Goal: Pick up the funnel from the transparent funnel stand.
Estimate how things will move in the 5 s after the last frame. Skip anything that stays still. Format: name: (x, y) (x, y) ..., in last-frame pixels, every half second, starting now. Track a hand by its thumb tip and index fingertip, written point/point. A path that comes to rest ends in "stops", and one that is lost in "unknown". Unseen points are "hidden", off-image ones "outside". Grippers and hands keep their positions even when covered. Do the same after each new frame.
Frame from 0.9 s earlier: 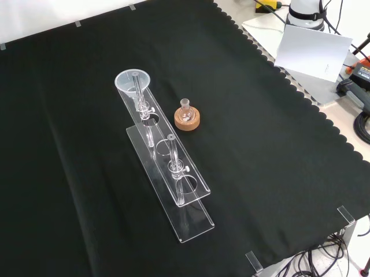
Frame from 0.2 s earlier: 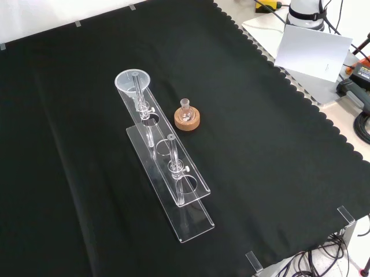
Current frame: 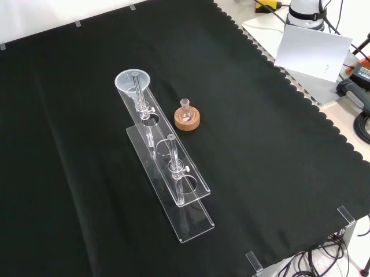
white five-fingered robot hand: outside outside outside outside (158, 39)/(112, 32) (165, 61)/(114, 57) (165, 79)/(111, 78) (163, 87)/(110, 87) (161, 90)/(108, 91) (161, 92)/(109, 93) (160, 93)/(110, 95)

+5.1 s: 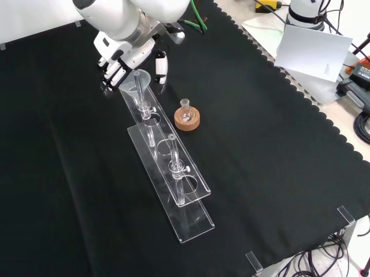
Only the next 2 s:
translucent plastic funnel: (134, 85) (135, 85) (137, 84) (143, 72) (145, 61)
white five-fingered robot hand: (160, 93)/(110, 96) (157, 88)/(114, 93) (158, 88)/(114, 92) (163, 82)/(122, 81) (168, 72)/(124, 69)

